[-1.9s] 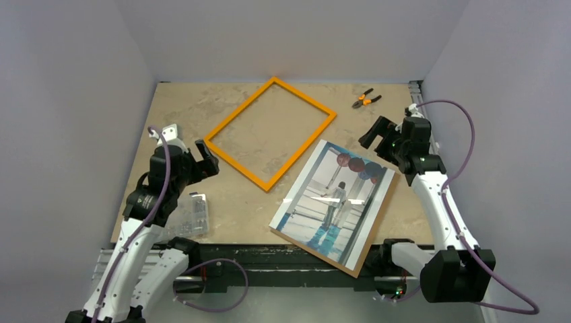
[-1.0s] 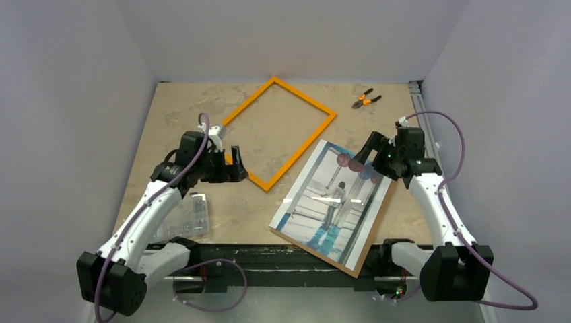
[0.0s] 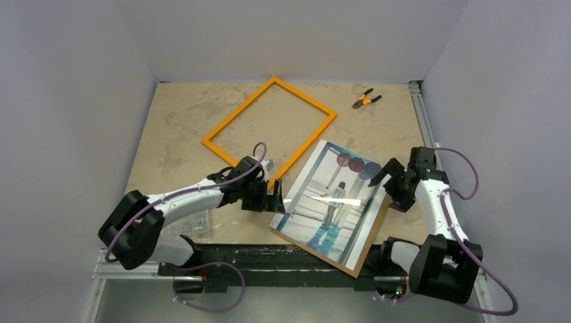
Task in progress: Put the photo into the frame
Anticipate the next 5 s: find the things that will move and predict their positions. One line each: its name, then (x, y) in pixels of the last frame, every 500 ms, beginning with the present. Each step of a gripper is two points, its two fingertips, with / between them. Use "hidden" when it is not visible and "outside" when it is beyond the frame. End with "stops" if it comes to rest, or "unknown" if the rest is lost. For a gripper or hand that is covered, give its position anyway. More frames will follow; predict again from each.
photo on backing board: (335, 203) (335, 203) (335, 203) (338, 200) (343, 194) (347, 187) (344, 186) (344, 186) (348, 180) (356, 173) (368, 171)
robot's left gripper: (263, 210)/(284, 211) (267, 204)/(289, 206) (279, 199)/(300, 200) (295, 192)/(313, 192) (301, 182)/(320, 182) (302, 176)/(323, 178) (285, 185)/(307, 189) (287, 188)/(308, 192) (296, 184)/(316, 185) (307, 178)/(325, 177) (322, 184)/(339, 183)
robot's right gripper: (371, 184)/(388, 203) (377, 190)/(394, 209) (368, 200)/(384, 219) (365, 196)/(380, 215) (367, 192)/(382, 211) (373, 175)/(389, 195) (371, 183)/(387, 202) (367, 196)/(383, 216) (365, 188)/(379, 208) (375, 175)/(390, 195) (392, 169)/(408, 188)

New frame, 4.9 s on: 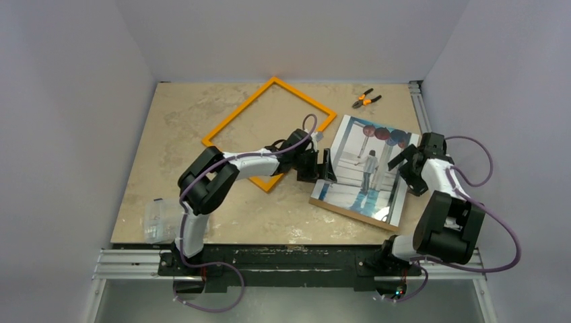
photo on backing board: (367, 170) (376, 174) (382, 174) (387, 174) stops
orange wooden picture frame: (270, 131) (270, 131) (270, 131) (270, 131) (270, 131) (270, 131) (270, 131) (270, 131) (270, 132) (263, 142) (262, 146)
robot's left gripper: (319, 182)/(337, 181) (330, 194)/(347, 192) (338, 201)/(354, 197) (351, 205)/(367, 201) (330, 188)/(347, 188) (282, 168)/(305, 173) (265, 175)/(287, 183) (268, 175)/(288, 183) (276, 178)/(283, 181) (277, 193)/(281, 194) (279, 193)/(282, 194)
robot's right gripper: (389, 169)/(406, 188) (395, 165)/(413, 184) (391, 165)/(409, 184) (386, 163)/(404, 181) (379, 162)/(397, 178) (366, 168)/(383, 182) (352, 176)/(371, 188) (348, 179)/(367, 191) (344, 182)/(363, 193) (334, 181)/(353, 192) (321, 173)/(336, 186)

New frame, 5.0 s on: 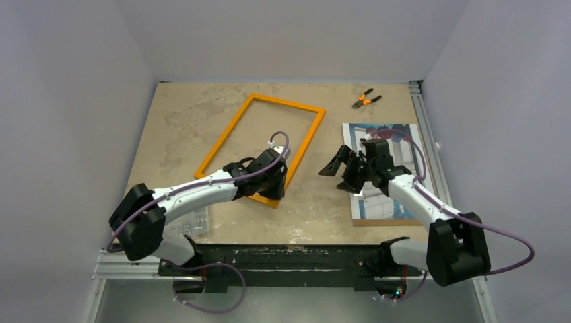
orange wooden picture frame: (261, 146) (268, 156) (272, 162) (277, 159) (283, 155) (288, 152) (294, 152) (294, 152) (293, 153) (289, 151) (281, 145)
robot's left gripper: (279, 193)/(283, 194) (283, 205)/(287, 206) (283, 211)/(287, 212) (280, 212)/(284, 214) (275, 209)/(287, 214) (268, 187)/(291, 198) (284, 177)/(308, 198) (292, 182)/(307, 198) (294, 185)/(297, 188) (292, 180)/(295, 184) (283, 167)/(286, 171)
robot's right gripper: (320, 172)/(335, 185) (309, 163)/(320, 176) (304, 161)/(311, 172) (307, 156)/(310, 162) (312, 153)/(313, 155) (323, 143)/(325, 145) (327, 142)/(329, 145) (327, 143)/(329, 145) (326, 145)/(328, 147) (322, 137)/(333, 151) (329, 137)/(345, 152)

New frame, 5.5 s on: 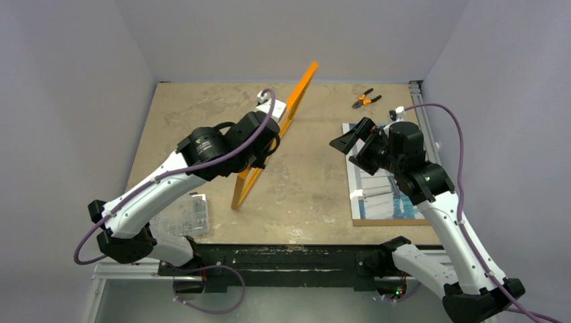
orange wooden picture frame: (273, 138) (266, 142) (271, 146) (285, 158) (287, 166) (288, 170) (290, 168) (290, 166) (285, 160) stops
robot's left gripper: (259, 150)/(264, 152) (246, 148)/(251, 149) (236, 157)/(240, 156) (242, 185)/(246, 184) (240, 200)/(244, 199) (241, 202)/(245, 202) (237, 199)/(254, 198) (238, 197)/(246, 196) (238, 192)/(241, 192) (235, 191)/(240, 190) (222, 185)/(245, 181)
robot's right gripper: (332, 141)/(348, 155) (330, 152)/(347, 165) (328, 166)/(347, 177) (327, 177)/(346, 185) (327, 189)/(340, 193) (332, 193)/(334, 193) (333, 193)/(336, 193) (333, 192)/(335, 192) (328, 182)/(330, 182) (326, 181)/(328, 182) (318, 167)/(338, 171)

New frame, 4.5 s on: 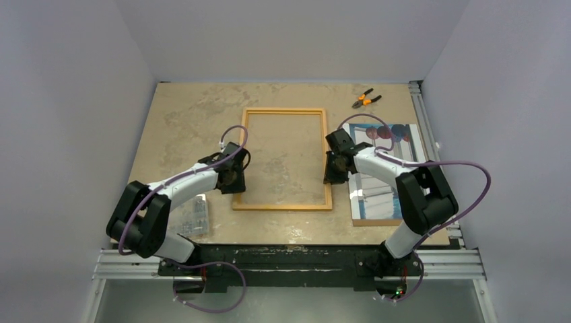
robot's left gripper: (235, 191)/(241, 190) (221, 184)/(245, 180) (228, 181)/(250, 180) (245, 180)/(264, 181) (266, 192)/(284, 194) (279, 199)/(298, 201) (282, 200)/(300, 202) (285, 200)/(304, 203) (289, 203)/(308, 206) (282, 200)/(303, 205) (274, 201)/(296, 206)
robot's right gripper: (325, 181)/(328, 182) (319, 166)/(339, 171) (330, 172)/(353, 177) (339, 183)/(364, 189) (354, 184)/(376, 194) (357, 184)/(379, 194) (352, 184)/(373, 195) (335, 182)/(354, 192) (329, 188)/(349, 199) (334, 187)/(351, 196) (321, 192)/(333, 195)

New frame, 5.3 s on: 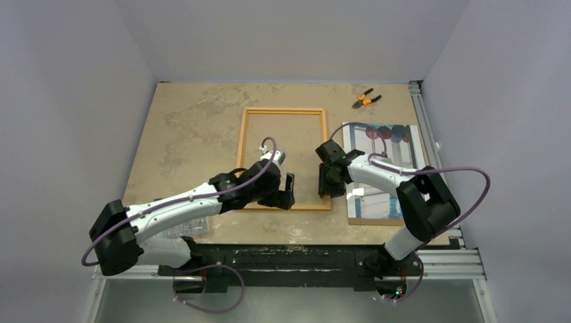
orange wooden picture frame: (284, 158) (265, 162) (266, 161) (270, 159) stops
robot's left gripper: (270, 196)/(293, 201) (263, 192)/(286, 196) (259, 192)/(283, 196) (259, 193)/(282, 197) (259, 193)/(282, 197) (259, 193)/(282, 197) (270, 196)/(293, 200) (287, 200)/(308, 203) stops
robot's right gripper: (321, 195)/(328, 196) (309, 197)/(312, 196) (311, 201)/(314, 201) (313, 197)/(316, 197) (315, 192)/(318, 192) (306, 190)/(328, 190) (326, 179)/(350, 184) (352, 187)/(375, 197) (348, 191)/(369, 200) (332, 189)/(352, 197) (323, 187)/(342, 196)

